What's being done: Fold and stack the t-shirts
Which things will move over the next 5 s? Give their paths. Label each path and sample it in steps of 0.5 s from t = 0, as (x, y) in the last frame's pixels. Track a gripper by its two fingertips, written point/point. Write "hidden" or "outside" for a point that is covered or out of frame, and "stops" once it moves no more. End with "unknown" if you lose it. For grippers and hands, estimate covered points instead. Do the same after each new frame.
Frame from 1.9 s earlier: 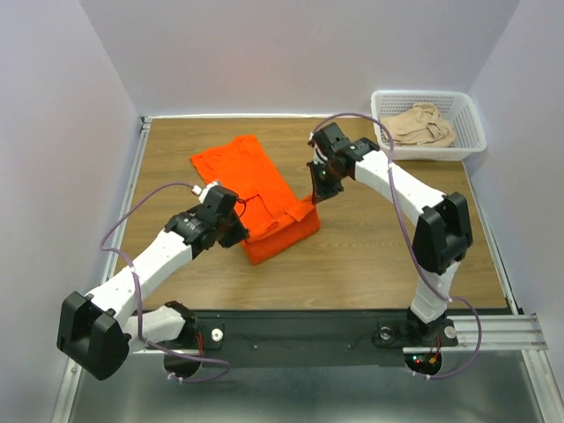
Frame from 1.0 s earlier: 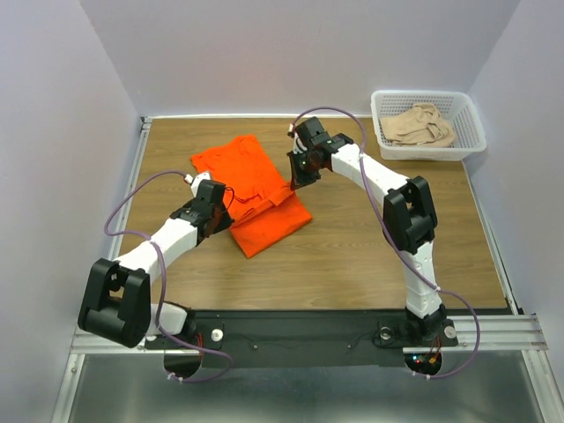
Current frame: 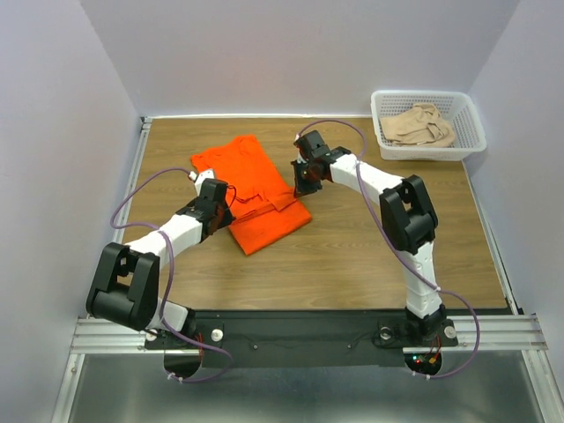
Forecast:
robot's left gripper: (226, 217)/(226, 217) (227, 216)/(227, 216) (227, 219)/(227, 219) (214, 207)/(234, 198) (250, 226)/(260, 224) (255, 237)/(263, 235) (257, 237)/(265, 235) (256, 238)/(264, 236) (254, 240)/(263, 238) (254, 242)/(264, 239) (257, 247)/(274, 245)
robot's right gripper: (298, 194)/(298, 194) (297, 185)/(297, 185) (296, 191)/(297, 191) (281, 194)/(288, 193) (276, 212)/(277, 212) (271, 208)/(272, 207) (271, 194)/(274, 193) (253, 172)/(259, 170) (278, 192)/(286, 191) (304, 212)/(311, 211) (336, 219)/(343, 219)

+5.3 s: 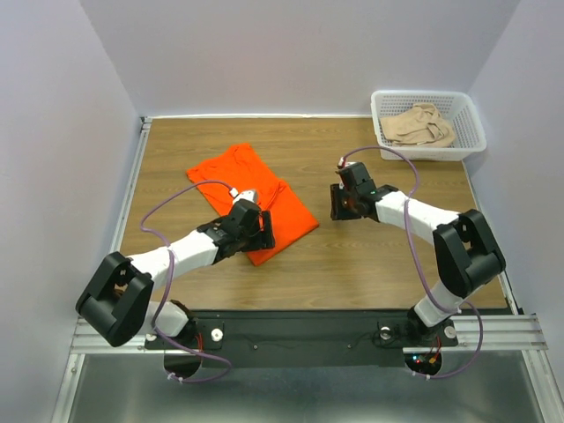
orange t-shirt: (252, 203) (252, 203) (252, 203) (252, 203) (252, 203) (252, 203) (252, 203) (255, 198) (263, 194) stops
robot's left gripper: (251, 243)/(273, 241) (234, 211)/(259, 214) (234, 214)/(257, 223) (235, 212)/(255, 221) (224, 203)/(245, 211) (212, 192)/(233, 197) (237, 205)/(242, 205) (229, 215)/(233, 214) (234, 202)/(244, 200) (250, 213)/(255, 212) (253, 247)/(253, 247)
robot's right gripper: (334, 215)/(343, 214) (312, 211)/(327, 209) (307, 218)/(319, 216) (311, 224)/(317, 223) (314, 227)/(319, 226) (316, 228)/(321, 227) (305, 209)/(310, 208) (301, 221)/(306, 220) (306, 229)/(310, 228) (281, 216)/(282, 216) (261, 245)/(261, 245)

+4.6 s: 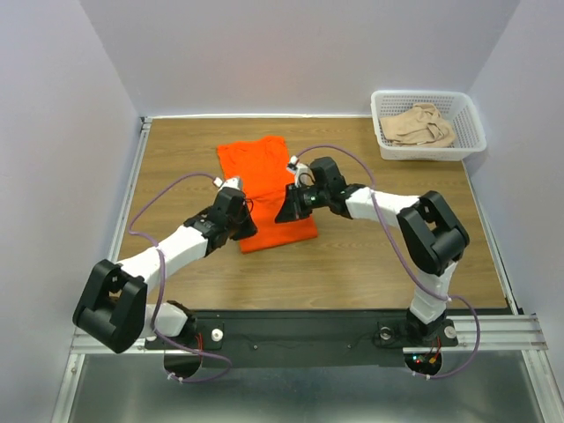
orange t-shirt: (267, 193) (267, 193) (267, 193) (267, 193) (266, 195) (265, 196) (269, 198) (284, 214) (288, 218) stops
robot's left gripper: (255, 228)/(255, 228) (253, 247)/(253, 247) (254, 247)/(254, 247) (255, 247)/(255, 247) (239, 240)/(251, 235) (228, 202)/(233, 200) (235, 201)/(239, 200) (246, 218)/(255, 215) (236, 243)/(256, 238) (236, 271)/(250, 267) (241, 275)/(253, 273)
robot's right gripper: (274, 222)/(274, 222) (260, 244)/(260, 244) (272, 246)/(272, 246) (306, 239)/(306, 239) (312, 210)/(312, 210) (289, 190)/(291, 190) (293, 195)/(296, 195) (316, 218)/(320, 218) (325, 227)/(337, 227) (327, 260)/(340, 260) (324, 268)/(337, 268)

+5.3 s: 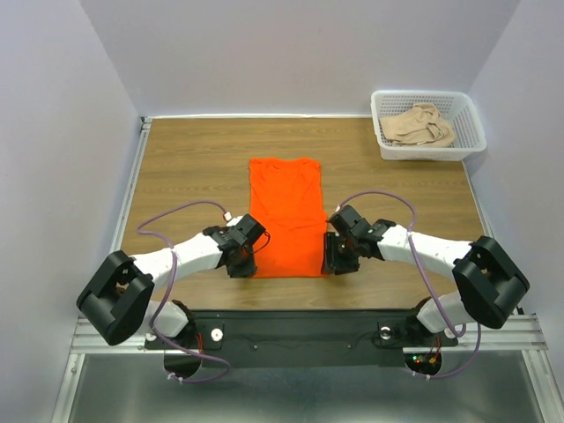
orange t-shirt: (288, 218) (288, 218) (288, 218) (290, 222) (297, 233) (300, 227) (303, 219) (302, 216) (301, 213) stops
robot's left gripper: (245, 275)/(251, 274) (251, 274)/(251, 274) (251, 274)/(251, 274) (253, 275)/(253, 275) (258, 291)/(258, 291) (265, 257)/(265, 257) (261, 227)/(261, 227) (257, 208)/(257, 208) (257, 197)/(257, 197) (257, 195)/(257, 195) (242, 191)/(262, 188)
robot's right gripper: (323, 271)/(335, 272) (323, 271)/(333, 272) (321, 271)/(329, 272) (327, 273)/(327, 273) (342, 298)/(342, 298) (346, 258)/(346, 258) (353, 226)/(353, 226) (346, 202)/(346, 202) (341, 191)/(341, 191) (337, 191)/(337, 191) (334, 186)/(344, 184)

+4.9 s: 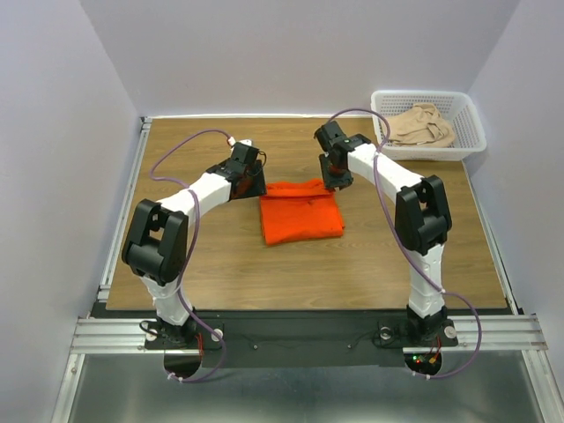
robot's left gripper: (246, 194)/(262, 191) (259, 186)/(276, 184) (268, 186)/(279, 186) (264, 170)/(282, 169) (271, 183)/(278, 182) (263, 174)/(280, 171) (283, 214)/(288, 214) (281, 228)/(282, 228) (279, 227)/(281, 227) (257, 209)/(279, 205) (220, 196)/(246, 189)
robot's right gripper: (333, 189)/(342, 187) (327, 177)/(333, 176) (316, 189)/(319, 189) (310, 167)/(315, 168) (319, 174)/(322, 175) (324, 164)/(327, 166) (293, 209)/(294, 209) (299, 230)/(299, 230) (327, 221)/(327, 221) (338, 190)/(349, 192) (345, 210)/(359, 214)

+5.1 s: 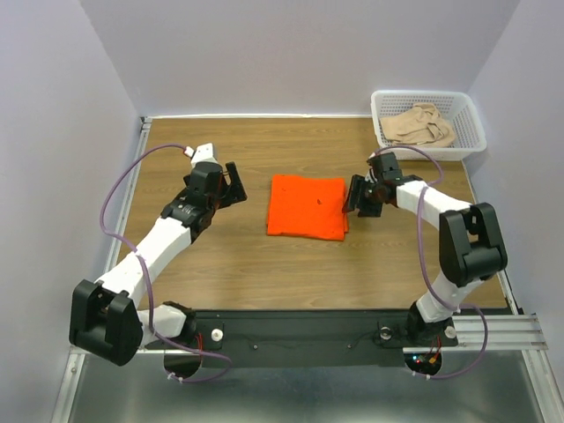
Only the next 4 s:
orange t-shirt: (308, 207) (315, 207) (359, 209) (425, 207) (441, 204) (449, 202) stops
robot's left gripper: (216, 195)/(242, 188) (203, 200)/(229, 195) (198, 198)/(225, 193) (196, 198)/(224, 194) (197, 199)/(225, 195) (197, 199)/(225, 195) (192, 190)/(222, 184) (122, 184)/(156, 169) (89, 212)/(121, 190)
robot's right gripper: (342, 211)/(356, 214) (334, 212)/(340, 213) (396, 212)/(396, 212) (460, 201)/(460, 201) (478, 196)/(478, 196) (476, 190)/(493, 186) (510, 142)/(544, 157) (498, 162)/(538, 184) (491, 174)/(536, 189)

